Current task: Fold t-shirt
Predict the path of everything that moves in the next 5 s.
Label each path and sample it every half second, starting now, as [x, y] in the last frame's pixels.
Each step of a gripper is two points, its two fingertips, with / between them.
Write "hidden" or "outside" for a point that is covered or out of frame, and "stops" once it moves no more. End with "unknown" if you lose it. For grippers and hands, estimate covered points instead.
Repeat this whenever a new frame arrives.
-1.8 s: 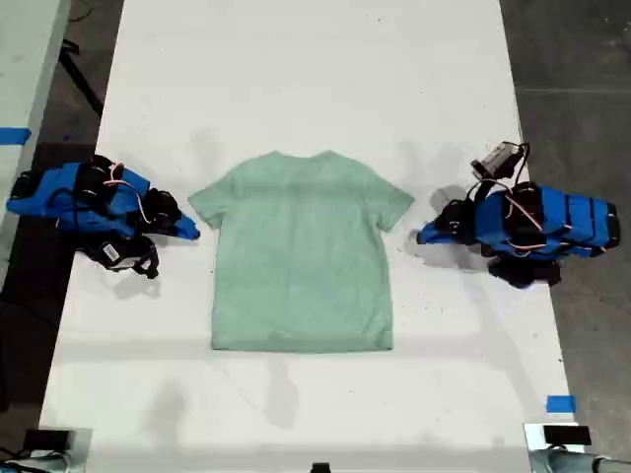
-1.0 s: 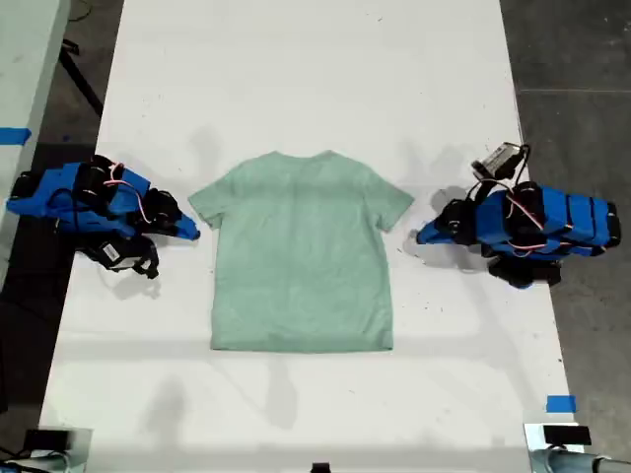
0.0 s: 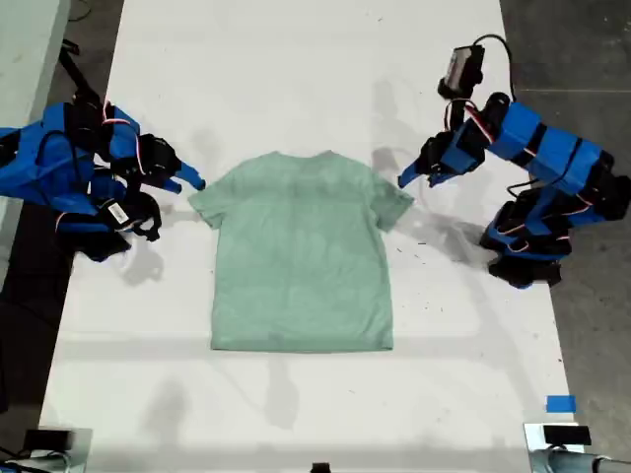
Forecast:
robot's left gripper: [182, 191]/[197, 190] [187, 191]/[204, 189] [189, 191]/[206, 189] [194, 190]/[208, 188] [196, 188]/[210, 187] [197, 187]/[212, 186] [198, 200]/[217, 200] [209, 195]/[210, 195] [241, 167]/[242, 167] [293, 183]/[307, 187] [260, 194]/[277, 201]
robot's right gripper: [430, 183]/[409, 181] [421, 190]/[401, 190] [412, 197]/[411, 198] [383, 169]/[381, 169] [319, 188]/[309, 186] [353, 175]/[328, 170] [378, 193]/[351, 190] [392, 204]/[370, 202] [401, 211]/[384, 209] [408, 239]/[382, 240] [406, 287]/[379, 293]

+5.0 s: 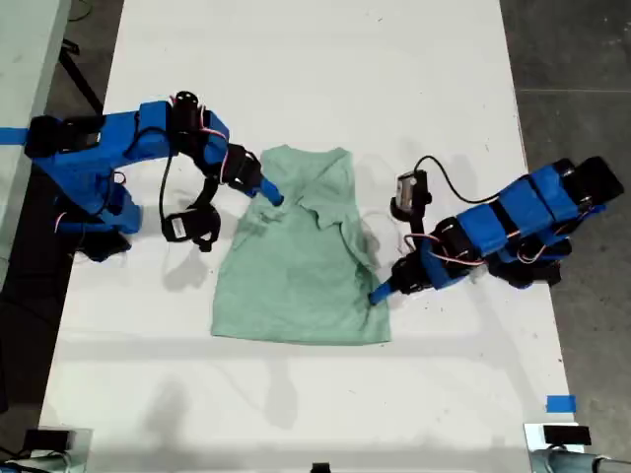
green t-shirt: [301, 253] [304, 252] [298, 251] [292, 251] stops
robot's left gripper: [260, 194]/[277, 201] [208, 256]/[227, 265] [202, 280]/[220, 288] [208, 289]/[226, 297] [211, 313]/[228, 319] [203, 297]/[203, 297] [275, 329]/[283, 336] [249, 307]/[270, 328] [225, 330]/[248, 348] [252, 324]/[275, 335] [244, 319]/[266, 327]
robot's right gripper: [406, 287]/[379, 293] [385, 311]/[369, 314] [357, 306]/[356, 306] [313, 309]/[292, 311] [340, 275]/[315, 277] [362, 267]/[338, 269] [370, 261]/[346, 261] [375, 280]/[355, 281] [357, 322]/[330, 325] [333, 327]/[305, 330] [328, 320]/[304, 322]

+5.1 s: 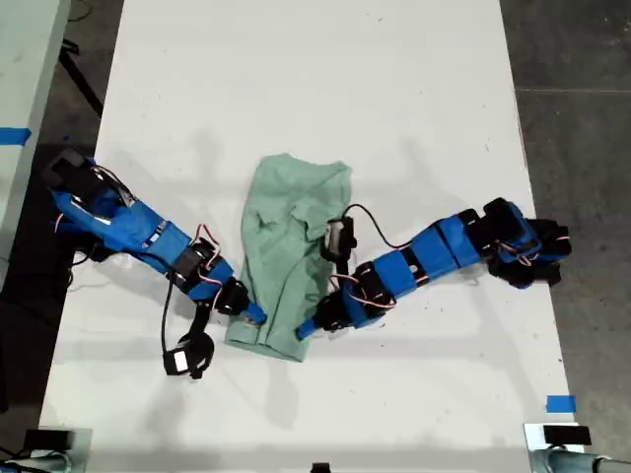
green t-shirt: [289, 255] [289, 255] [289, 256] [290, 255] [293, 249] [297, 241] [301, 229] [305, 217] [305, 217] [305, 217] [299, 210]
robot's left gripper: [238, 317]/[261, 325] [228, 317]/[250, 327] [236, 325]/[258, 335] [252, 324]/[254, 324] [249, 341]/[250, 341] [266, 304]/[267, 305] [280, 231]/[289, 230] [255, 157]/[265, 153] [230, 204]/[233, 203] [212, 229]/[212, 229] [205, 230]/[205, 230]
robot's right gripper: [327, 320]/[304, 322] [328, 319]/[303, 322] [312, 318]/[289, 320] [312, 317]/[311, 317] [325, 338]/[324, 338] [319, 293]/[318, 293] [333, 225]/[331, 224] [378, 153]/[360, 137] [407, 213]/[403, 210] [345, 210]/[345, 210] [303, 201]/[303, 201]

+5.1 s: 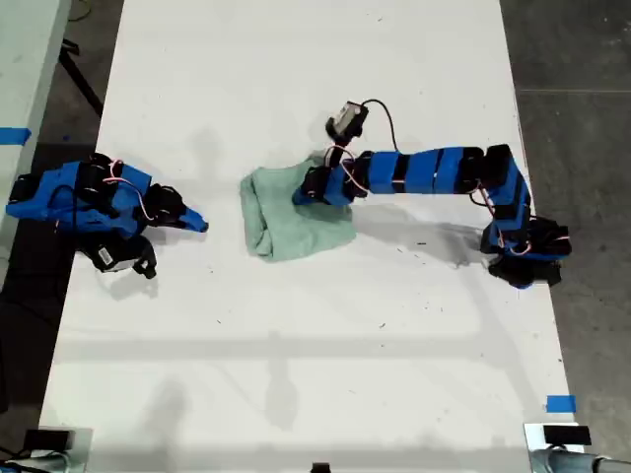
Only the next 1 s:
green t-shirt: [298, 209] [309, 233] [309, 233]
robot's right gripper: [299, 195]/[298, 195] [310, 232]/[310, 232] [341, 251]/[341, 251]

